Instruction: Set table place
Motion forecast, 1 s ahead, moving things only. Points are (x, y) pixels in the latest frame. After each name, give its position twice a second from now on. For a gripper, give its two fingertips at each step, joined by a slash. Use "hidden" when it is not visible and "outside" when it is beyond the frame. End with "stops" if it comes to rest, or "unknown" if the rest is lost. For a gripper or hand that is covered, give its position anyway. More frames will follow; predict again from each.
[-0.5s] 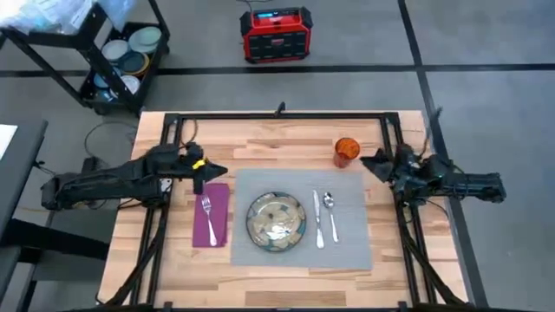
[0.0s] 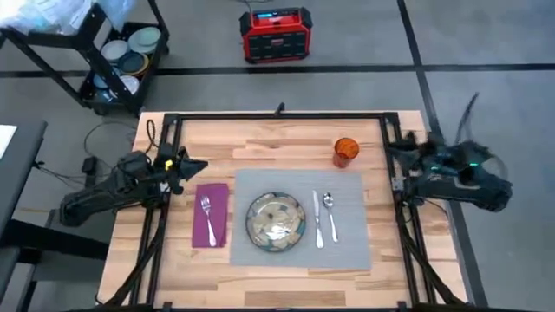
right gripper: (387, 148)/(388, 146) (403, 139)/(404, 137) (386, 141)/(387, 139)

